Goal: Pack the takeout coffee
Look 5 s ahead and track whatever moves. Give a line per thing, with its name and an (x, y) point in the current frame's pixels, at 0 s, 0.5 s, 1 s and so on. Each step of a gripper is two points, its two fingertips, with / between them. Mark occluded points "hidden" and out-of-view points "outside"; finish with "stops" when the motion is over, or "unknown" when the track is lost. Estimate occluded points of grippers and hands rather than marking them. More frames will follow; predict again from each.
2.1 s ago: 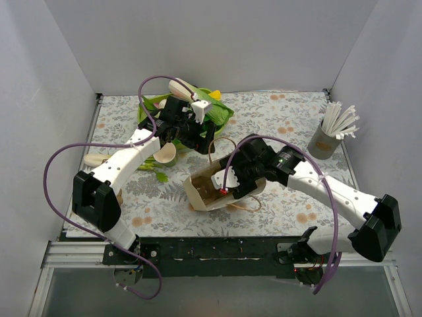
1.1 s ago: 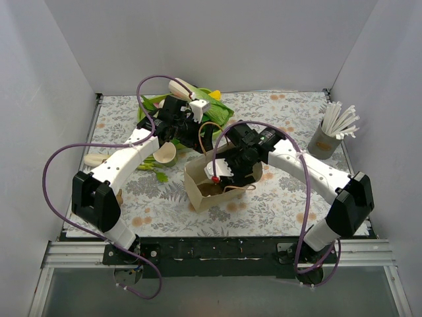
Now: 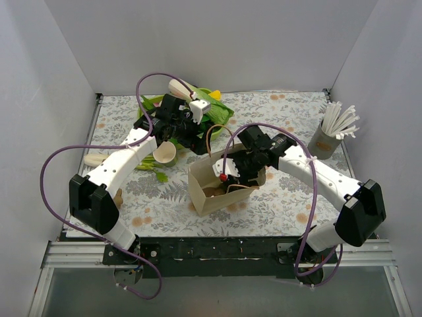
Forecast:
robot's left gripper: (194, 139)/(210, 151) (193, 139)/(210, 150) (193, 138)/(210, 150) (194, 138)/(210, 150) (195, 138)/(211, 151) (195, 139)/(211, 151) (195, 137)/(211, 150) (193, 131)/(210, 143) (193, 129)/(210, 140) stops
robot's right gripper: (239, 188)/(231, 170) (239, 189)/(231, 170) (239, 189)/(231, 170) (240, 188)/(232, 169) (243, 189)/(235, 168) (241, 180)/(233, 157) (242, 161)/(238, 134) (289, 106)/(309, 89) (324, 110)/(338, 107) (325, 110)/(335, 108) (322, 107)/(334, 104)

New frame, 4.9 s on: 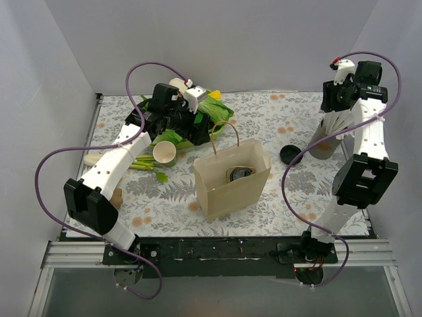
white wrapped straw: (329, 125) (329, 124) (329, 122) (328, 119) (325, 114) (308, 108) (291, 131) (279, 133) (254, 151) (233, 168) (229, 173)
robot's left gripper: (193, 128)/(210, 139) (194, 127)/(211, 138) (194, 126)/(211, 138) (196, 125)/(212, 137) (198, 122)/(214, 134) (193, 124)/(210, 137) (190, 131)/(207, 143) (187, 132)/(205, 145) (186, 132)/(204, 145) (184, 132)/(202, 146) (178, 111)/(200, 123)
robot's right gripper: (322, 107)/(334, 105) (321, 106)/(327, 104) (325, 104)/(325, 104) (342, 85)/(342, 85) (334, 86)/(334, 86) (321, 76)/(321, 76) (304, 93)/(304, 93) (284, 99)/(284, 99) (252, 118)/(252, 118) (210, 149)/(216, 132) (257, 92)/(277, 84)

